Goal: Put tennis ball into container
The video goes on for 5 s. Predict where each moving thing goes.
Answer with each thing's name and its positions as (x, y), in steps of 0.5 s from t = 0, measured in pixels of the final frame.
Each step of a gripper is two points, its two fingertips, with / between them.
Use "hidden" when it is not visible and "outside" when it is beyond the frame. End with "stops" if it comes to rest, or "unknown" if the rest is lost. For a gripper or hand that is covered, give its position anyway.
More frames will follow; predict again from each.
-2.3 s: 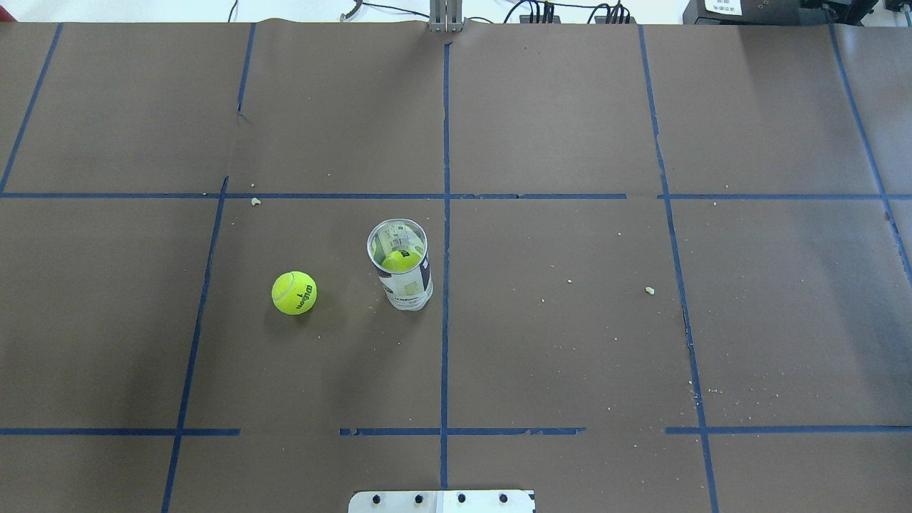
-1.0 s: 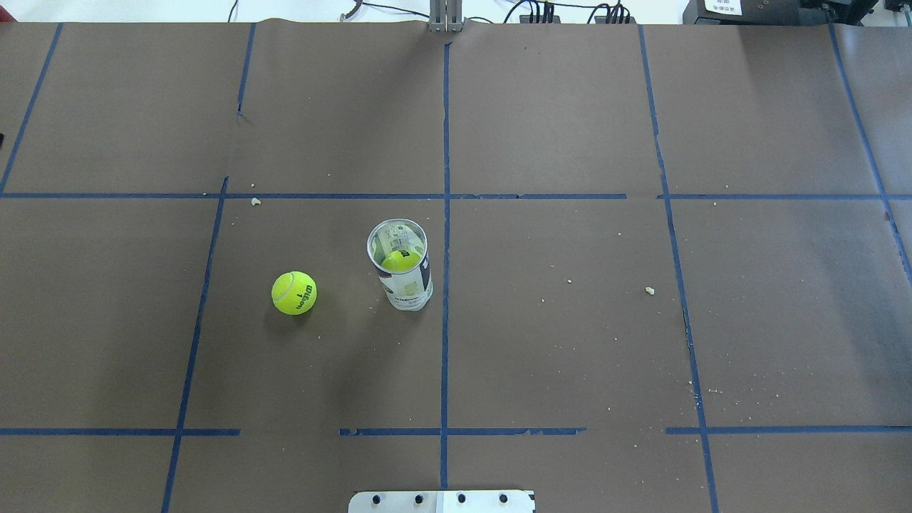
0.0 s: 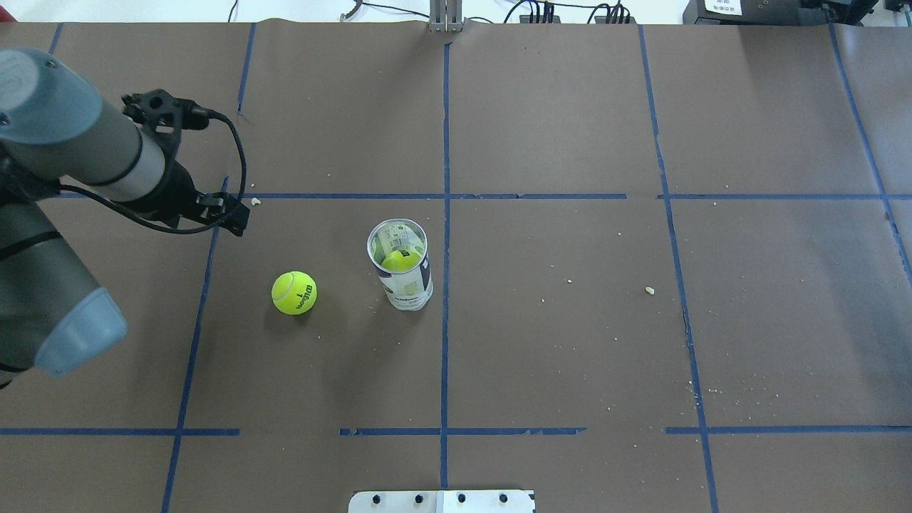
yellow tennis ball: (294, 292) (294, 292) (294, 292) (294, 292) (294, 292) (294, 292) (294, 292) (294, 292) (294, 292) (290, 285) (278, 257)
robot's left gripper: (180, 223)/(239, 230) (228, 275)/(286, 276) (249, 281)/(305, 280) (256, 281)/(310, 280) (261, 291)/(314, 290) (266, 299)/(319, 299) (268, 301)/(321, 302) (269, 299)/(322, 299) (268, 293)/(320, 295) (269, 292)/(320, 293) (274, 276)/(310, 277)

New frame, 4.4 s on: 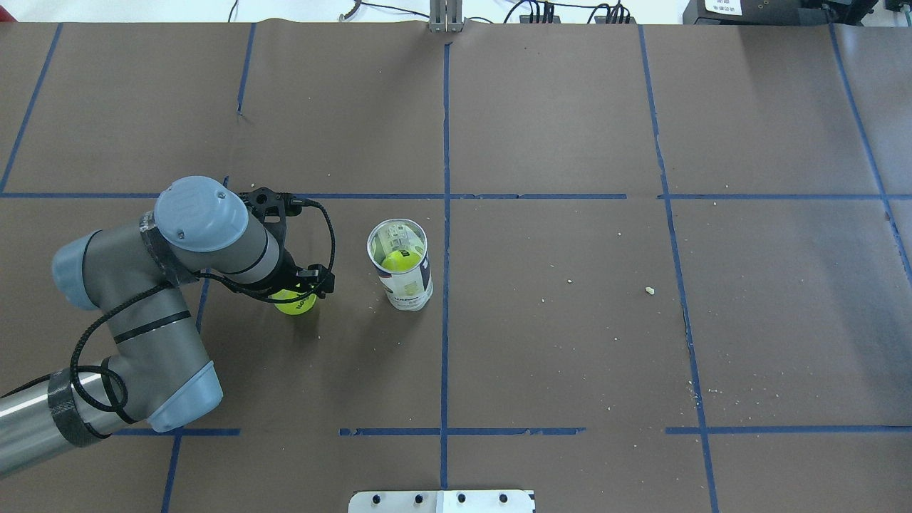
yellow tennis ball: (294, 292) (281, 264) (269, 236) (267, 210) (319, 206) (357, 218) (392, 231) (394, 236) (399, 251) stops
robot's left gripper: (268, 292)/(320, 293) (277, 286)/(313, 286) (256, 242)/(296, 242) (240, 208)/(289, 206) (296, 208)/(347, 202) (357, 237)/(404, 230) (367, 235)/(414, 229) (368, 233)/(414, 228) (355, 232)/(424, 224) (330, 229)/(401, 226) (196, 142)/(261, 152)

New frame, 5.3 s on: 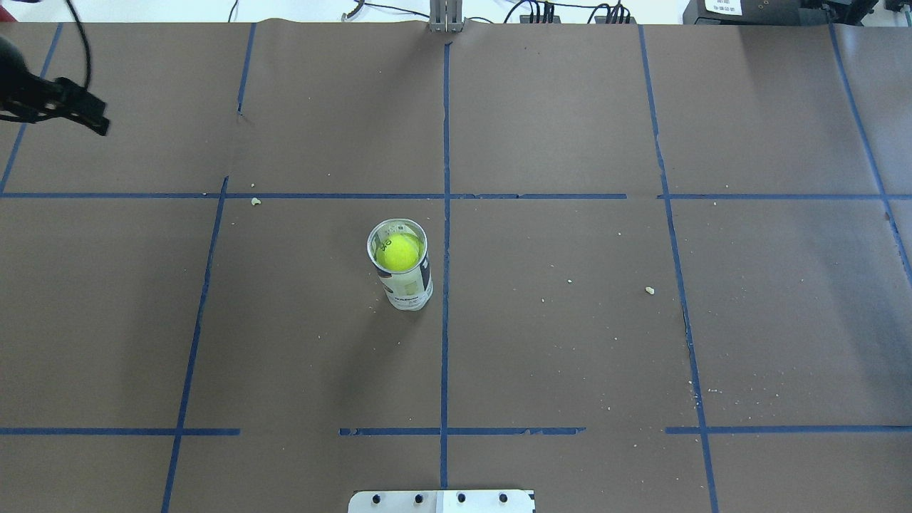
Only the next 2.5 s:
robot's left gripper: (41, 118)/(106, 131) outside outside outside outside outside

